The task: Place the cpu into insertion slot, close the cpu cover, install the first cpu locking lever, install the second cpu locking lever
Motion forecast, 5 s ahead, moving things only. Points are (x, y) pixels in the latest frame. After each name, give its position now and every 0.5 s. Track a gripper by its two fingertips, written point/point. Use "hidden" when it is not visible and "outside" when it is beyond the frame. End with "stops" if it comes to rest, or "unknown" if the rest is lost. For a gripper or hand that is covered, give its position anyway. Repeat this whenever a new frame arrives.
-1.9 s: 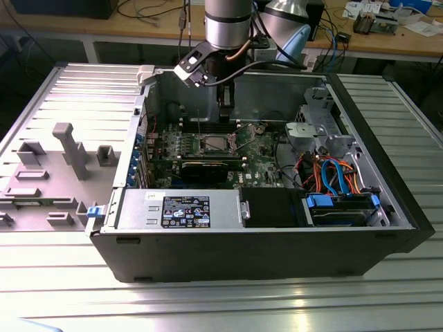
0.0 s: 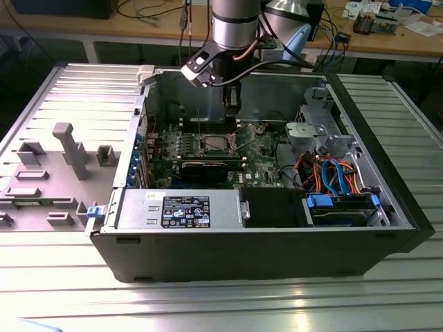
gripper: (229, 122)/(229, 122) (231, 122)/(231, 122) (233, 122)/(233, 122) (236, 122)/(236, 122) (238, 122)/(238, 122) (240, 123)/(240, 122) (241, 123)/(241, 122) (243, 123)/(243, 122) (244, 123)/(244, 122) (251, 124)/(251, 124) (258, 125)/(258, 125)

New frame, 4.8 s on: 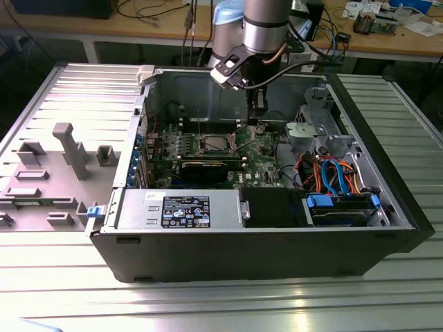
gripper: (254, 124)/(254, 124) (260, 127)/(260, 127) (263, 129)/(263, 129) (262, 132)/(262, 131) (262, 132)/(262, 131) (262, 132)/(261, 131) (261, 132)/(261, 131) (258, 131)/(258, 131) (256, 131)/(256, 131) (254, 131)/(254, 131) (252, 131)/(252, 131)

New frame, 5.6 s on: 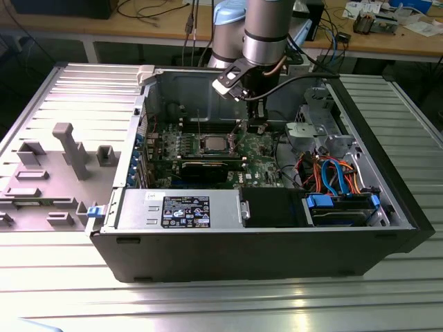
metal CPU cover: (239, 133) (237, 133) (236, 133) (235, 133) (234, 133) (233, 133) (233, 133) (233, 133) (232, 133) (230, 133) (218, 140)
gripper: (252, 131)/(252, 131) (249, 131)/(249, 131) (248, 131)/(247, 131) (245, 131)/(245, 131) (242, 131)/(242, 131) (242, 131)/(242, 131) (242, 131)/(242, 131) stops

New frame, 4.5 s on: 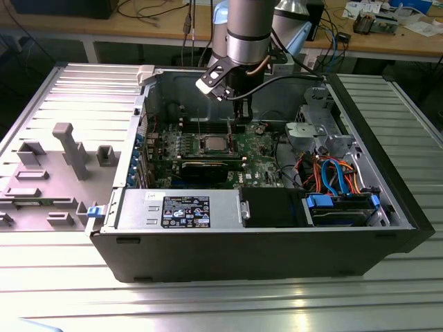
metal CPU cover: (230, 133) (218, 140) stops
gripper: (239, 131)/(239, 131) (238, 131)/(238, 131) (235, 131)/(235, 131) (231, 132)/(231, 131) (230, 132)/(230, 132) (230, 132)/(230, 132) (230, 132)/(230, 132) (224, 133)/(224, 133) (220, 134)/(220, 134) stops

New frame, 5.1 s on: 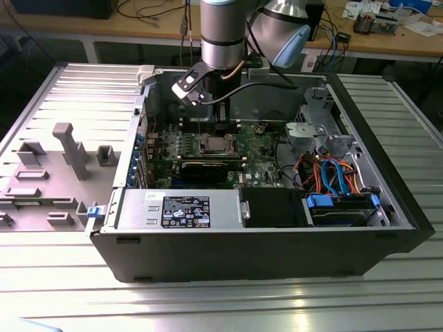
gripper: (220, 134)/(220, 134) (220, 135)/(220, 135) (217, 136)/(217, 136) (211, 140)/(211, 140) (211, 142)/(211, 142) (216, 142)/(216, 142) stops

